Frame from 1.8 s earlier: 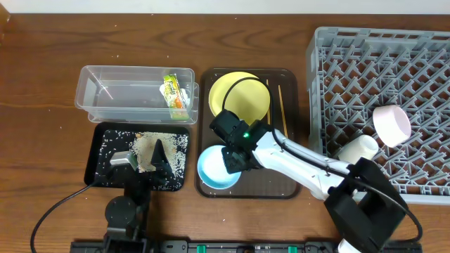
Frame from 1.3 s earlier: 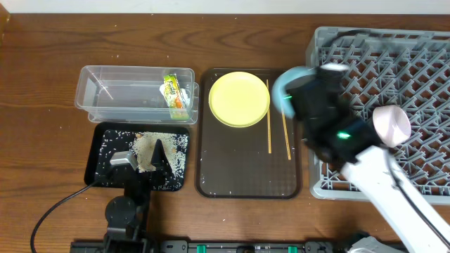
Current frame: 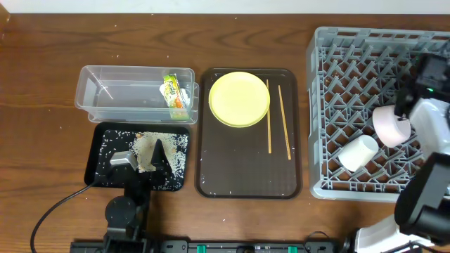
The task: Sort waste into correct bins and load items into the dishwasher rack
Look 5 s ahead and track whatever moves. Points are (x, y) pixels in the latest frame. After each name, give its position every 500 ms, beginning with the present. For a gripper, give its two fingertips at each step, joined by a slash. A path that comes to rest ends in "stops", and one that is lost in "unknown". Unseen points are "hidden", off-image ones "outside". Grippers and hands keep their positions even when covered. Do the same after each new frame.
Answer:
light blue bowl: hidden (435, 112) (414, 102) stops
yellow plate: (239, 99) (239, 99) (239, 99) (239, 99) (239, 99) (238, 97) (237, 95) (233, 96) (231, 96) (230, 96) (233, 100)
robot's right gripper: outside (405, 91)/(427, 86) (326, 78)/(351, 66) (239, 120)/(261, 112) (250, 134)/(264, 137) (238, 128)/(252, 134) (249, 122)/(262, 132) (238, 117)/(253, 125) (263, 126)/(263, 127) (237, 110)/(255, 116) (253, 114)/(261, 117)

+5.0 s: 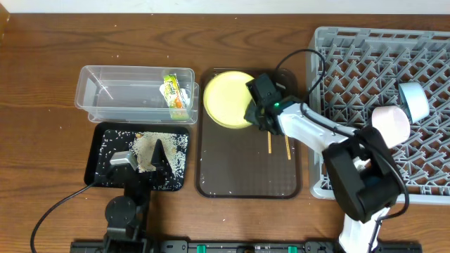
yellow plate: (233, 100) (230, 111) (286, 93) (343, 76) (399, 58) (385, 58) (373, 58) stops
wooden chopstick: (269, 117) (269, 117) (269, 117) (269, 117) (269, 117) (269, 117) (270, 117) (279, 117) stops
robot's right gripper: (253, 114)/(261, 117) (260, 118)/(260, 118) (350, 91)/(350, 91) outside (412, 68)/(415, 68) (326, 73)/(349, 69) (253, 131)/(271, 129) (266, 139)/(266, 139) (271, 118)/(282, 117) (279, 120)/(286, 119) (278, 121)/(286, 120)

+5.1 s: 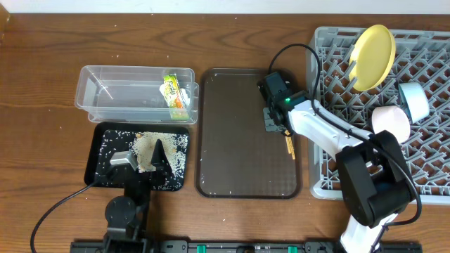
wooden chopstick: (283, 117) (279, 118) (278, 99) (306, 92) (322, 100) (325, 113) (328, 123) stops
wooden chopstick: (286, 122) (290, 122) (291, 122) (291, 122) (291, 122) (291, 122) (291, 122) (289, 115) (304, 106) (329, 111) (328, 124)
robot's right gripper: (278, 120)/(286, 119) (279, 124)/(282, 123) (273, 111)/(273, 111) (318, 99)/(318, 99) (322, 102)/(334, 102) (278, 110)/(291, 107) (281, 121)/(294, 120) (287, 121)/(287, 121) (311, 93)/(311, 93) (319, 105)/(334, 104) (288, 125)/(326, 107)

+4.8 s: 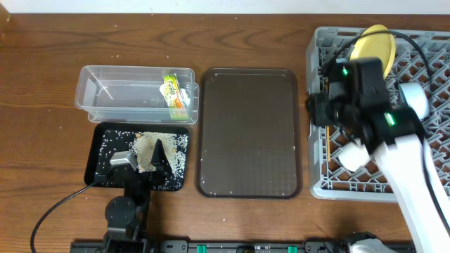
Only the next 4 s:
robot's right gripper: (305, 105)/(325, 101) (311, 170)/(350, 146) (327, 155)/(372, 141) (323, 154)/(359, 151) (323, 145)/(359, 142) stops

